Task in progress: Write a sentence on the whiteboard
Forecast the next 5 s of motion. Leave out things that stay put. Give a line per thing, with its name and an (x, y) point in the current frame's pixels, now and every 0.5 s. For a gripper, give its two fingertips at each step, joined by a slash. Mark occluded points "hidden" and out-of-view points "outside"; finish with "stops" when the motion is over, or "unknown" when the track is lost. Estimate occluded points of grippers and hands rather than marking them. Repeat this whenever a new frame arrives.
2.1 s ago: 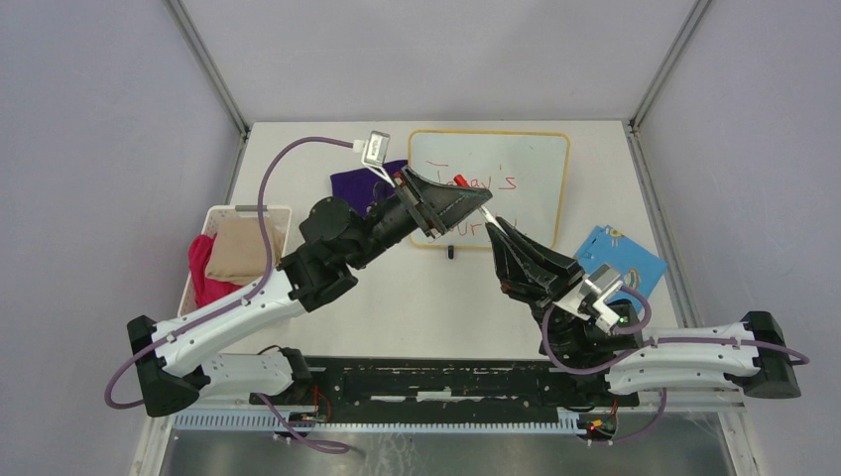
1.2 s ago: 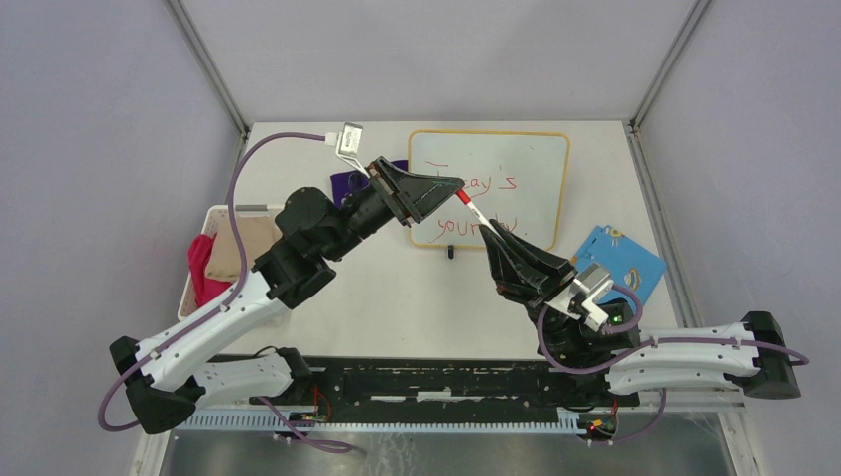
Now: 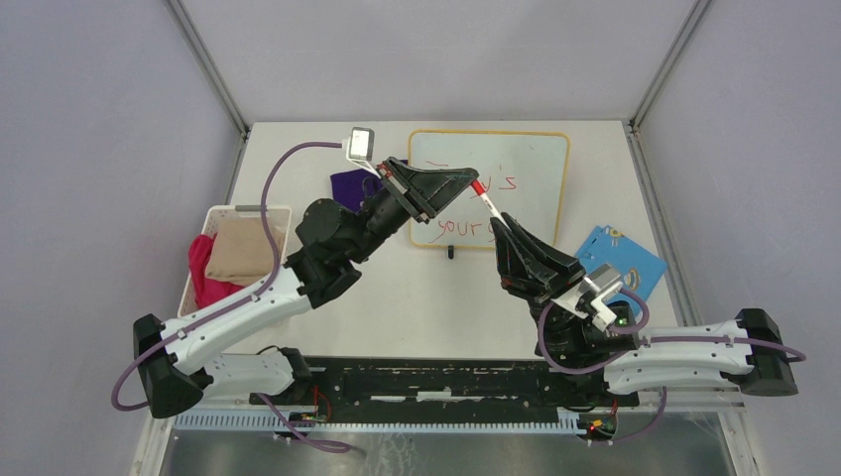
white marker with red cap: (489, 204) (484, 200) (487, 201) (481, 206) (479, 208) (477, 209) (474, 209) (472, 209) (471, 210) (442, 218) (385, 235)
robot's left gripper: (480, 176)/(480, 176) (494, 210)/(497, 210) (465, 206)/(471, 207) (473, 197)/(479, 199) (480, 198)/(483, 199) (464, 189)/(466, 192) (474, 193)/(475, 194) (477, 199)/(480, 200) (479, 205)/(479, 205) (451, 203)/(451, 203) (385, 226)/(385, 226)
robot's right gripper: (494, 215)/(498, 213) (491, 215)/(495, 213) (499, 217)/(503, 214) (493, 222)/(497, 219) (489, 224)/(493, 221) (490, 226)/(494, 222) (488, 227)/(491, 223) (486, 227)/(489, 224) (483, 225)/(487, 222) (454, 248)/(478, 224) (467, 279)/(489, 260)

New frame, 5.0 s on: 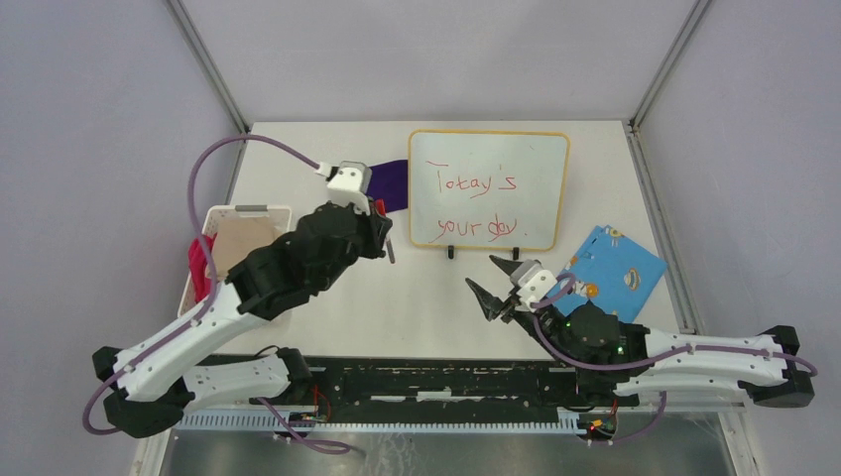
white marker with red cap: (386, 233) (367, 263) (372, 268) stops
robot's left gripper: (389, 220)/(389, 220) (364, 245)/(364, 245) (372, 256)/(372, 256) (371, 261)/(371, 261) (367, 261)/(373, 261) (365, 264)/(369, 264) (362, 262)/(367, 262) (356, 255)/(370, 254) (356, 225)/(376, 222) (350, 176)/(375, 175) (344, 200)/(378, 201)
robot's right gripper: (465, 277)/(487, 256) (475, 280)/(498, 265) (474, 288)/(496, 273) (471, 292)/(492, 276) (471, 291)/(492, 276) (472, 290)/(493, 275) (473, 289)/(493, 274) (472, 290)/(493, 275) (465, 286)/(496, 265) (470, 245)/(509, 232) (522, 228)/(561, 229)

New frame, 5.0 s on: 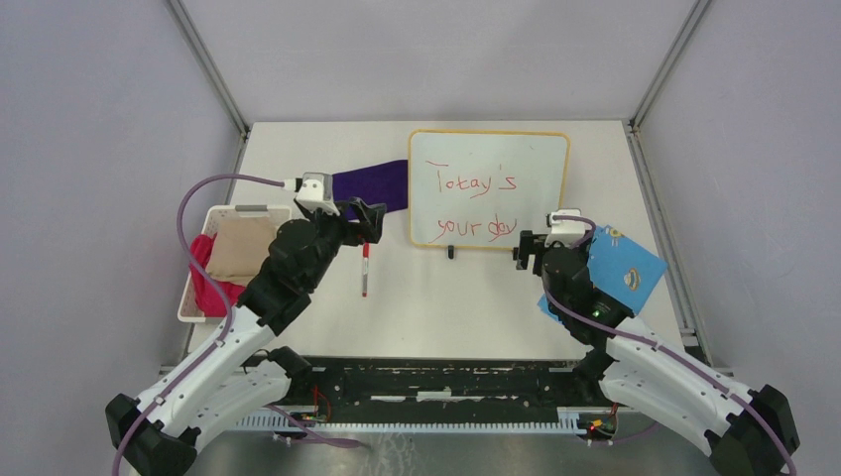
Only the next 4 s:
robot's left gripper: (347, 201)/(382, 204) (359, 210)/(394, 214) (363, 215)/(397, 219) (365, 216)/(399, 221) (366, 217)/(401, 222) (367, 217)/(401, 222) (363, 215)/(399, 220) (355, 202)/(393, 191) (342, 167)/(385, 163)
robot's right gripper: (526, 239)/(564, 239) (523, 258)/(554, 255) (519, 262)/(540, 261) (515, 256)/(531, 256) (518, 247)/(529, 247) (508, 238)/(537, 239) (501, 238)/(538, 231) (475, 202)/(518, 198) (483, 163)/(532, 158)

